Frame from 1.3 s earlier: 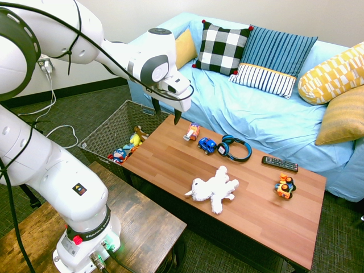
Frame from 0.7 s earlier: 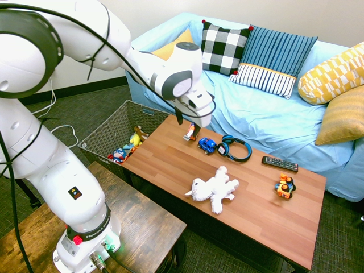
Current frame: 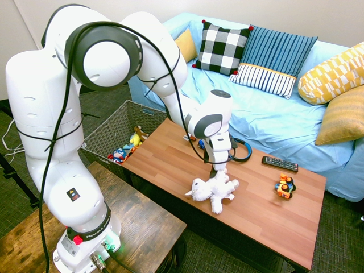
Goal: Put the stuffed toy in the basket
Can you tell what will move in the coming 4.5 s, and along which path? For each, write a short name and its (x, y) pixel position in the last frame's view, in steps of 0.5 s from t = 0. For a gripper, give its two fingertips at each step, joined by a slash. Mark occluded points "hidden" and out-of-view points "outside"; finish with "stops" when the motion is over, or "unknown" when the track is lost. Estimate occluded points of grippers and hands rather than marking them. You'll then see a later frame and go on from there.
white stuffed unicorn: (213, 189) (213, 190) (214, 190) (214, 190) (216, 188) (220, 166) (200, 135) (168, 102) (141, 95) (131, 100)
gripper: (213, 174)/(208, 160) (207, 188)/(204, 174) (211, 195)/(209, 181) (213, 195)/(211, 181) (215, 190)/(212, 181) (218, 171)/(217, 169) (210, 123)/(208, 121) (174, 97)/(172, 96) (144, 94)/(142, 94) (134, 97)/(133, 97)

